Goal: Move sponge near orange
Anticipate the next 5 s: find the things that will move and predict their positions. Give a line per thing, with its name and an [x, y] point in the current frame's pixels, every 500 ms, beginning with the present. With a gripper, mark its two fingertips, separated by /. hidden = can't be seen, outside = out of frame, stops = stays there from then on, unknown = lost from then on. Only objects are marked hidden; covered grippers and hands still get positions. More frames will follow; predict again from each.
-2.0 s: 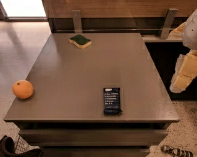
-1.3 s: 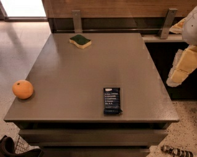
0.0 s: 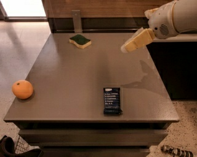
robot gripper with yellow fingers: [123, 50]/[146, 13] [116, 44]/[139, 10] [109, 39]/[133, 8] [101, 35]/[125, 7] [94, 36]/[115, 15] [87, 39]/[106, 22] [81, 42]/[99, 27] [75, 45]/[93, 32] [74, 48]/[92, 35] [75, 49]/[91, 37] [78, 47]/[89, 39]

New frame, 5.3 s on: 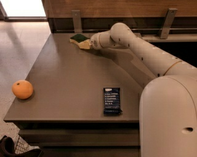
green and yellow sponge: [81, 40] [80, 40] [79, 39] [78, 39] [78, 38] [75, 42] [67, 59] [63, 72] [61, 78] [61, 81] [61, 82]
robot gripper with yellow fingers: [80, 46]/[87, 40] [79, 45]/[87, 39] [79, 44]/[86, 38] [78, 44]/[86, 38] [79, 43]/[87, 36] [78, 48]/[86, 39] [72, 65]/[78, 53] [69, 77]/[73, 65] [68, 84]/[71, 71] [68, 86]/[70, 73] [67, 88]/[72, 69]

